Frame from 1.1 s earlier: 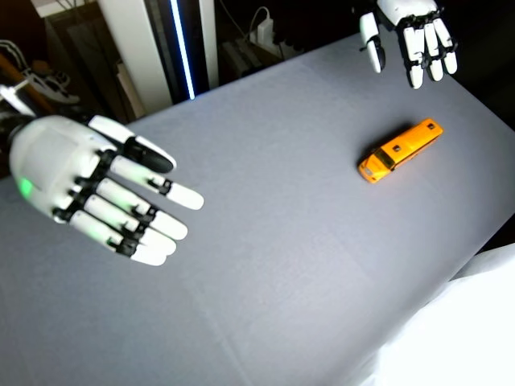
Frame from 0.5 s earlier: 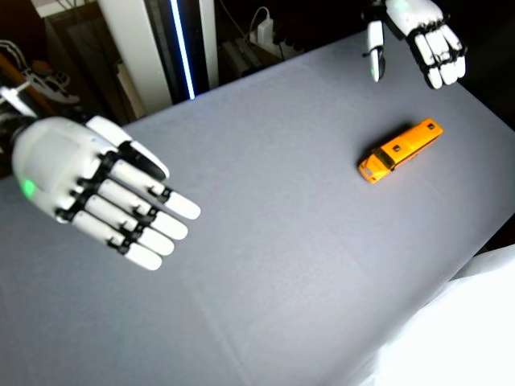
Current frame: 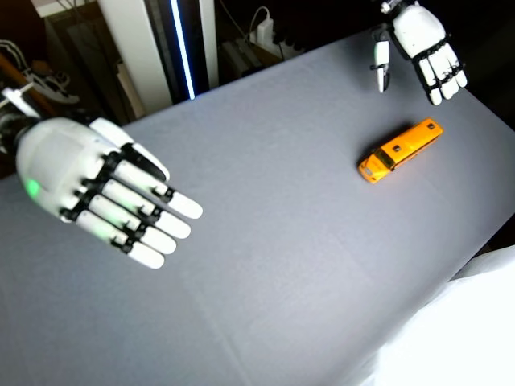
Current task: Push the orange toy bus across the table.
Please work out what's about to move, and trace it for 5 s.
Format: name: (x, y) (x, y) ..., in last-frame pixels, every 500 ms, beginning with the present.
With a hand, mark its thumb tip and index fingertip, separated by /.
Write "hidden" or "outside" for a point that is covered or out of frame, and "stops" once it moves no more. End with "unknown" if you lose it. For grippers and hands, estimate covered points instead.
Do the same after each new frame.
orange toy bus: (400, 150) (399, 151) (398, 151) (382, 162) (355, 180) (332, 195) (309, 210) (290, 222) (281, 229) (277, 232) (277, 232)
left robot hand: (167, 179)/(200, 213) (169, 177)/(202, 213) (172, 175)/(204, 213) (174, 171)/(206, 211) stops
right robot hand: (382, 90)/(437, 103) (383, 97)/(436, 112) (384, 104)/(435, 121) (371, 110)/(422, 132) (350, 120)/(397, 147) (334, 126)/(374, 158) (317, 133)/(351, 168) (299, 138)/(328, 177) (286, 143)/(309, 185) (289, 148)/(310, 189) (305, 146)/(335, 186)

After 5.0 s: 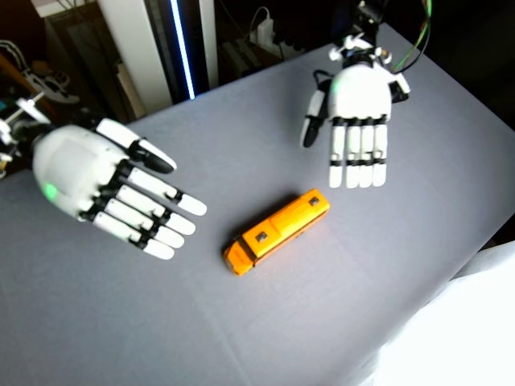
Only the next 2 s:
orange toy bus: (277, 232) (277, 232) (276, 232) (267, 239) (245, 253)
right robot hand: (305, 146)/(335, 186) (316, 144)/(340, 182) (312, 149)/(332, 190) (297, 153)/(316, 197) (289, 157)/(306, 201)

